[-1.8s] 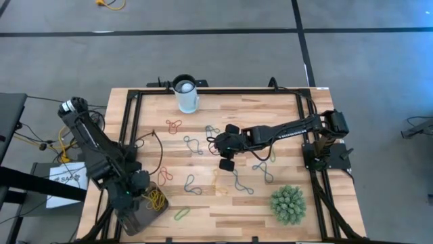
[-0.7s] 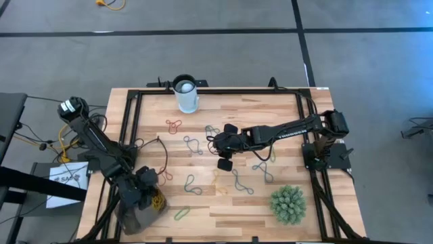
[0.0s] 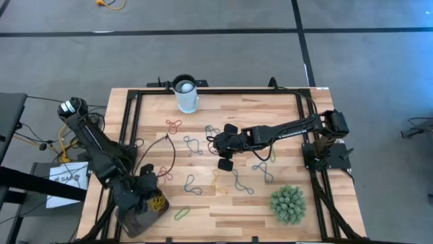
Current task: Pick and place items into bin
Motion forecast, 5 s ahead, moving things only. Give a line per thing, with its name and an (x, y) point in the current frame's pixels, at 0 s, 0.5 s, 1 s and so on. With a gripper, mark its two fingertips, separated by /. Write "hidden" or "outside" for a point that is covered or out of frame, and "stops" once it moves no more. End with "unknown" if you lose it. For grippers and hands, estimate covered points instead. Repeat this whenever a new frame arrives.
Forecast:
robot's left gripper: (162, 193)/(162, 194) (171, 171)/(171, 172) (172, 170)/(172, 172) (172, 170)/(172, 171) (172, 170)/(173, 171) (173, 169)/(173, 171) (177, 168)/(177, 169) (180, 170)/(180, 172) (184, 173)/(185, 174) stops
robot's right gripper: (216, 152)/(216, 148) (215, 173)/(216, 170) (214, 178)/(214, 175) (216, 179)/(216, 176) (214, 177)/(214, 174) (213, 179)/(213, 179) (208, 177)/(208, 176) (212, 180)/(210, 174) (212, 185)/(209, 179) (212, 183)/(210, 176) (214, 183)/(212, 177)

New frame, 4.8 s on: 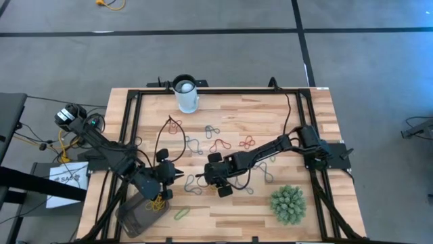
yellow rubber band: (214, 183) (213, 182) (207, 176) (201, 171) (197, 170) (196, 168) (196, 166) (195, 168) (197, 169) (201, 169) (195, 169)
robot's left gripper: (184, 173)/(184, 175) (184, 173)/(184, 175) (184, 172)/(184, 174) (186, 168)/(187, 169) (188, 165)/(189, 167) (188, 166)/(189, 167) (189, 163)/(189, 165) (189, 163)/(189, 165) (187, 163)/(187, 165) (185, 162)/(186, 167) (190, 159)/(191, 167)
robot's right gripper: (213, 182)/(211, 176) (214, 183)/(214, 182) (205, 171)/(205, 171) (195, 165)/(195, 165) (189, 164)/(189, 164) (190, 162)/(190, 162) (191, 161)/(191, 161) (189, 164)/(189, 164) (197, 167)/(197, 167) (196, 168)/(196, 168) (189, 166)/(189, 166)

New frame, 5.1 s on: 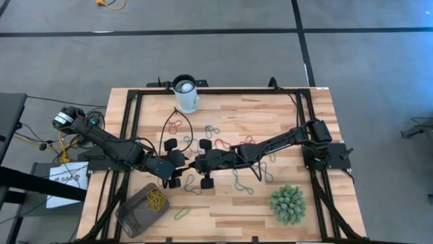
yellow rubber band: (194, 169) (191, 169) (183, 172) (166, 189) (156, 201) stops
robot's left gripper: (190, 159)/(191, 167) (189, 163)/(189, 163) (186, 165)/(186, 165) (166, 196)/(166, 196) (153, 201)/(153, 201) (157, 200)/(157, 201) (158, 197)/(158, 201) (156, 204)/(156, 208) (164, 181)/(165, 185) (173, 151)/(174, 155) (145, 106)/(148, 110)
robot's right gripper: (189, 165)/(189, 165) (186, 162)/(186, 162) (191, 167)/(191, 163) (197, 170)/(198, 166) (198, 170)/(198, 166) (197, 168)/(198, 164) (197, 168)/(198, 165) (197, 168)/(198, 165) (202, 169)/(202, 165) (220, 152)/(221, 149) (250, 124)/(252, 120)

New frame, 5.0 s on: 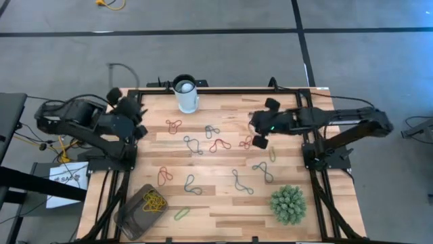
red rubber band: (248, 142) (246, 142) (245, 142) (242, 141) (238, 138) (222, 135) (209, 130) stops
robot's left gripper: (145, 106)/(148, 110) (169, 130)/(170, 133) (171, 130)/(173, 133) (172, 130)/(174, 133) (172, 130)/(174, 133) (176, 130)/(177, 134) (184, 133)/(185, 137) (194, 132)/(195, 137) (202, 127)/(204, 136) (212, 123)/(215, 132) (212, 128)/(213, 129)
robot's right gripper: (250, 124)/(252, 120) (246, 143)/(247, 140) (242, 145)/(243, 142) (241, 141)/(242, 139) (238, 138)/(238, 138) (218, 134)/(218, 134) (207, 128)/(207, 128) stops

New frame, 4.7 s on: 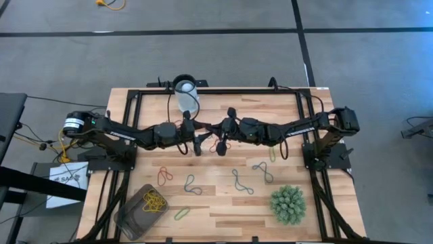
red rubber band: (207, 129) (208, 130) (206, 132) (173, 163) (149, 199) (141, 213) (144, 214) stops
robot's left gripper: (211, 125)/(214, 132) (212, 129)/(212, 129) (203, 130)/(203, 130) (172, 159)/(172, 159) (146, 198)/(146, 198) (134, 214)/(134, 214) (137, 208)/(137, 209) (141, 211)/(141, 215) (148, 207)/(147, 211) (162, 146)/(163, 149) (163, 114)/(165, 117)
robot's right gripper: (206, 127)/(206, 127) (207, 127)/(207, 127) (207, 131)/(208, 128) (211, 145)/(212, 141) (214, 148)/(215, 145) (214, 148)/(215, 145) (214, 148)/(215, 144) (214, 145)/(215, 142) (215, 142)/(216, 138) stops

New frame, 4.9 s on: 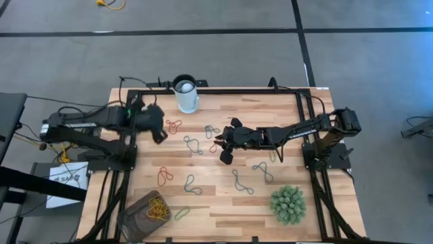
red rubber band: (174, 126) (174, 126) (174, 126) (174, 126) (174, 126) (174, 126) (174, 126) (174, 126) (175, 126) (164, 130) (154, 144)
robot's left gripper: (160, 118)/(162, 120) (168, 117)/(169, 119) (170, 123)/(172, 125) (169, 124)/(171, 126) (169, 123)/(171, 124) (169, 122)/(171, 124) (169, 122)/(170, 123) (169, 124)/(171, 125) (170, 126)/(170, 126) (160, 129)/(160, 129) (145, 149)/(145, 149)

